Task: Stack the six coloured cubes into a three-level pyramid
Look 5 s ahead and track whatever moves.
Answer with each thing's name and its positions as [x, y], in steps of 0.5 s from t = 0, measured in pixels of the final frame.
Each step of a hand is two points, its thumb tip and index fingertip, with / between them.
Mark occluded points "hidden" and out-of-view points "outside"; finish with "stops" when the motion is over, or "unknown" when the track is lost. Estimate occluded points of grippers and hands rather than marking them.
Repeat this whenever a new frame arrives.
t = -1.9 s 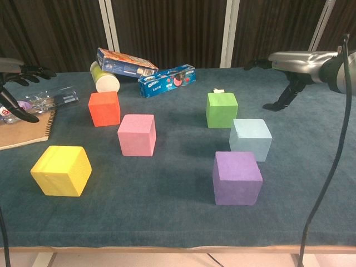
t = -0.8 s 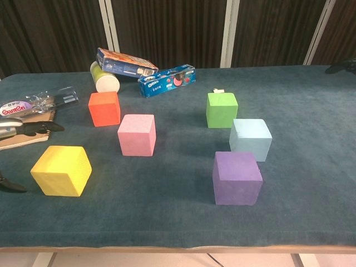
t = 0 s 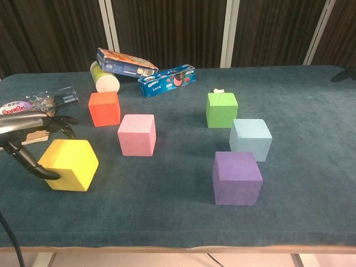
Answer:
yellow cube: [68, 165] [67, 135] [85, 126] [98, 128] [105, 131] [112, 131] [113, 130] [113, 134] stops
pink cube: [137, 135] [137, 135] [137, 135] [137, 135] [138, 135] [144, 136] stops
orange cube: [105, 109] [105, 109] [105, 109] [107, 109] [111, 108] [115, 107] stops
left robot hand: [59, 177]/[75, 140] [61, 142]/[70, 112] [82, 131]/[87, 106] [96, 133]/[101, 108] [103, 137]/[108, 111] [110, 138]/[116, 111] [112, 137]/[117, 110] [109, 139]/[117, 114] [110, 140]/[117, 115] [111, 140]/[119, 115] [110, 141]/[120, 115]
right robot hand: [355, 122]/[332, 81] [355, 123]/[329, 82] [355, 122]/[328, 80] [355, 122]/[330, 80] [355, 123]/[333, 81] [355, 124]/[336, 83] [355, 122]/[340, 81] stops

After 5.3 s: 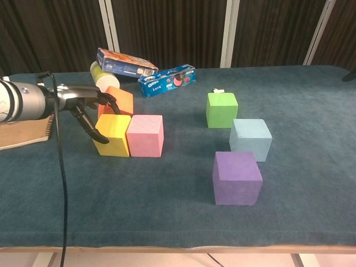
orange cube: [115, 106] [102, 108] stops
light blue cube: [250, 140] [250, 140] [250, 140] [250, 140] [250, 140] [250, 140] [236, 116] [217, 117] [202, 127] [201, 130] [193, 132]
left robot hand: [108, 142]/[120, 115] [80, 123]/[96, 95] [46, 125]/[62, 93] [0, 133]/[6, 98] outside outside outside outside outside outside outside
right robot hand: [355, 122]/[343, 80] [355, 122]/[338, 80] [351, 118]/[331, 76] [321, 121]/[290, 81] [273, 146]/[251, 110] [263, 147]/[250, 120] [248, 124]/[240, 95] [228, 125]/[222, 97] [212, 135]/[207, 107] [211, 139]/[205, 110] [202, 140]/[198, 112]

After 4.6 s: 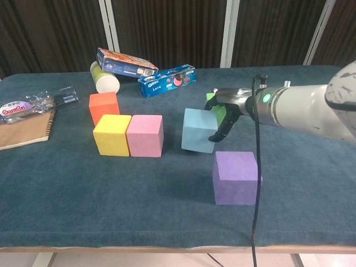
pink cube: [145, 136] [145, 136] [145, 136] [145, 136] [145, 136] [145, 136] [145, 136] [145, 136] [143, 135] [138, 135] [137, 135]
light blue cube: [200, 131] [191, 132] [182, 135] [180, 137] [180, 137] [180, 137] [180, 137] [179, 137] [174, 136] [168, 136] [167, 136]
purple cube: [237, 178] [237, 178] [237, 178] [237, 178] [237, 178] [237, 178] [236, 176] [232, 175] [226, 174] [222, 174] [234, 177]
green cube: [221, 110] [217, 110] [212, 108] [213, 108] [219, 109] stops
right robot hand: [210, 139]/[204, 111] [200, 140]/[196, 112] [194, 143]/[189, 115] [195, 141]/[189, 110] [222, 130]/[210, 96] [258, 132]/[240, 126] [238, 136]/[217, 134] [220, 139]/[200, 138] [207, 141]/[191, 135] [200, 144]/[185, 135] [209, 142]/[194, 128]

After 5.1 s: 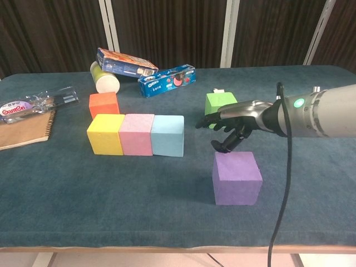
orange cube: [105, 109] [105, 109] [105, 109] [105, 109] [105, 109] [105, 109] [105, 109] [115, 90] [110, 83] [113, 87] [113, 98]
left robot hand: outside outside outside [82, 93]/[87, 69] [99, 101]/[98, 81] [108, 108]/[104, 90] [109, 111]/[106, 93] [117, 93]/[119, 71] [109, 90]/[117, 61] [116, 90]/[119, 65] [118, 99]/[120, 76]
right robot hand: [212, 142]/[196, 127] [245, 126]/[224, 98] [322, 139]/[289, 103] [352, 142]/[317, 106] [355, 143]/[327, 104] [355, 144]/[334, 104] [355, 145]/[339, 106] [355, 148]/[340, 108] [355, 155]/[335, 114] [355, 157]/[336, 116] [355, 160]/[338, 119]

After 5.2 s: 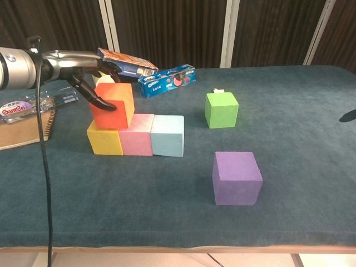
orange cube: [112, 106] [114, 106] [118, 107] stops
left robot hand: [116, 108]/[120, 83] [118, 109]/[122, 84] [121, 110]/[125, 85] [123, 112]/[126, 88] [122, 112]/[126, 88] [120, 113]/[126, 86] [116, 113]/[129, 83] [51, 109]/[72, 63] outside outside outside
right robot hand: [355, 161]/[340, 120] [355, 162]/[340, 121] [355, 163]/[341, 122] [355, 164]/[343, 123] [355, 164]/[344, 123] [355, 163]/[345, 121] [355, 163]/[345, 120] [352, 161]/[324, 113] [312, 174]/[280, 123] [268, 189]/[245, 137] [250, 190]/[236, 141]

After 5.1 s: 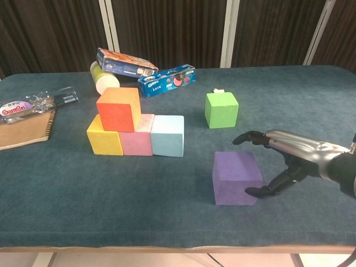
purple cube: [237, 178] [237, 175] [240, 144] [225, 97] [194, 94] [178, 102] [166, 106] [155, 110] [147, 111] stops
right robot hand: [246, 191]/[234, 142] [244, 185]/[238, 149] [245, 153]/[244, 119] [229, 103]/[233, 73] [197, 97]/[204, 71] [181, 104]/[188, 80] [168, 109]/[176, 85] [156, 112]/[165, 87] [149, 113]/[159, 88] stops

